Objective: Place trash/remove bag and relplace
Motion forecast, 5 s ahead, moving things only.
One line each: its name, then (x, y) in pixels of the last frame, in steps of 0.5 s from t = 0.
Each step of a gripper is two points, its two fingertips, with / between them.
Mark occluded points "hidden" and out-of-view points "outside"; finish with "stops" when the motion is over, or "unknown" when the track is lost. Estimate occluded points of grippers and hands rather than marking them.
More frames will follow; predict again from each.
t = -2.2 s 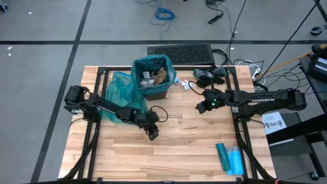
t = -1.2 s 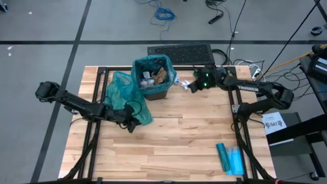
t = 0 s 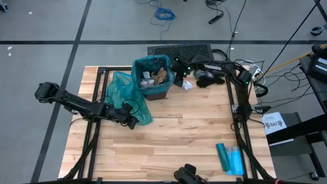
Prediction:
small plastic bottle with blue label: hidden hidden (177, 76) (169, 74) (161, 72) (152, 82) (149, 83) stops
robot's right gripper: (174, 82)/(176, 77) (178, 85)/(179, 83) (182, 82)/(182, 82) (184, 74)/(184, 74) (166, 72)/(166, 72) (155, 83)/(156, 81) (164, 66)/(166, 61) (190, 74)/(192, 71) (188, 84)/(191, 81) (187, 90)/(189, 87) (193, 93)/(193, 93)

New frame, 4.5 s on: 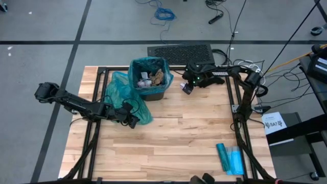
crumpled white paper: (185, 86) (184, 82) (184, 78) (164, 69) (147, 71) (149, 82) stops
robot's right gripper: (187, 90)/(189, 87) (193, 93)/(193, 93) (189, 86)/(189, 86) (165, 69)/(165, 69) (149, 74)/(150, 73) (155, 79)/(158, 74) (186, 78)/(188, 74) (189, 88)/(191, 85) (176, 86)/(178, 83) (171, 83)/(174, 80) (171, 84)/(176, 77)

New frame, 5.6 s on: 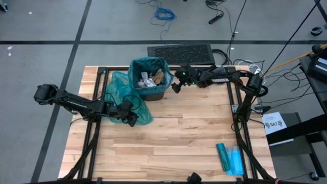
dark waste bin: (150, 80) (149, 80) (147, 80) (143, 79) stops
teal bin liner with trash: (150, 76) (149, 76) (147, 76) (143, 75) stops
crumpled white paper: (149, 82) (148, 82) (146, 83) (142, 82) stops
white printed wrapper: hidden hidden hidden hidden hidden (176, 86) (176, 86) (175, 86) (175, 87) (179, 86) (184, 85)
robot's right gripper: (171, 84)/(177, 77) (172, 85)/(179, 79) (164, 78)/(169, 71) (162, 82)/(166, 76) (173, 85)/(173, 84) (175, 80)/(175, 80) (179, 85)/(180, 83) (173, 89)/(177, 84) (171, 87)/(175, 82) (179, 86)/(181, 83) (188, 83)/(188, 83)

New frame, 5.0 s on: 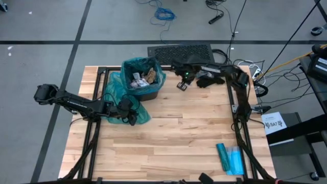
dark waste bin: (143, 79) (143, 79) (143, 79) (143, 79) (143, 79) (143, 79) (143, 79) (143, 79) (143, 79) (145, 79) (154, 79)
teal bin liner with trash: (143, 76) (143, 76) (143, 76) (143, 76) (143, 76) (143, 76) (143, 76) (143, 76) (143, 76) (145, 76) (154, 76)
crumpled white paper: (142, 82) (142, 82) (142, 82) (142, 82) (142, 82) (142, 82) (142, 82) (142, 82) (142, 82) (144, 82) (152, 83)
white printed wrapper: (184, 85) (176, 78) (165, 73) (157, 77) (150, 82) (147, 83) (147, 83) (147, 83) (147, 83) (149, 83) (157, 84)
robot's left gripper: (137, 112)/(139, 114) (137, 112)/(139, 114) (137, 113)/(139, 115) (137, 113)/(139, 115) (138, 113)/(140, 115) (138, 111)/(140, 114) (130, 106)/(130, 106) (119, 102)/(119, 102) (117, 92)/(117, 92) (122, 82)/(122, 82) (138, 81)/(138, 81)
robot's right gripper: (188, 83)/(188, 83) (196, 88)/(196, 88) (168, 75)/(168, 75) (149, 70)/(149, 70) (150, 68)/(153, 64) (164, 64)/(167, 61) (177, 66)/(178, 65) (182, 79)/(182, 79) (180, 77)/(180, 77) (171, 75)/(171, 75) (166, 76)/(166, 76)

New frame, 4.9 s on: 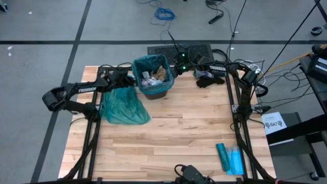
dark waste bin: (153, 78) (157, 84) (161, 89) (163, 94) stops
teal bin liner with trash: (153, 75) (157, 82) (161, 88) (163, 93) stops
crumpled white paper: (151, 81) (156, 89) (159, 94) (161, 98) stops
white printed wrapper: (156, 82) (160, 91) (164, 97) (165, 102) stops
robot's left gripper: (136, 80)/(136, 80) (144, 86)/(144, 86) (143, 101)/(143, 101) (142, 109)/(142, 109) (134, 108)/(134, 108) stops
robot's right gripper: (167, 74)/(167, 74) (170, 84)/(170, 84) (182, 95)/(182, 95) (184, 106)/(184, 106) (198, 103)/(198, 103) (195, 109)/(195, 109) (193, 97)/(193, 97) (193, 97)/(193, 97) (185, 100)/(185, 100) (182, 101)/(182, 102) (183, 103)/(182, 103)

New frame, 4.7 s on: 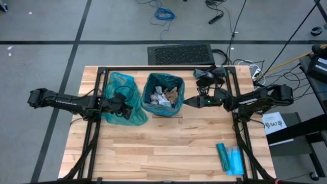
robot's left gripper: (133, 108)/(133, 108) (133, 109)/(133, 109) (133, 108)/(133, 108) (133, 108)/(133, 108) (134, 108)/(134, 108) (136, 107)/(136, 107) (136, 106)/(136, 106) (142, 102)/(142, 102) (143, 94)/(143, 94) (144, 92)/(144, 91) (144, 90)/(144, 89)
robot's right gripper: (183, 102)/(182, 102) (183, 104)/(183, 104) (183, 100)/(183, 100) (183, 95)/(183, 95) (171, 88)/(171, 88) (171, 75)/(171, 75) (171, 79)/(171, 79) (173, 86)/(175, 85) (174, 91)/(176, 89) stops

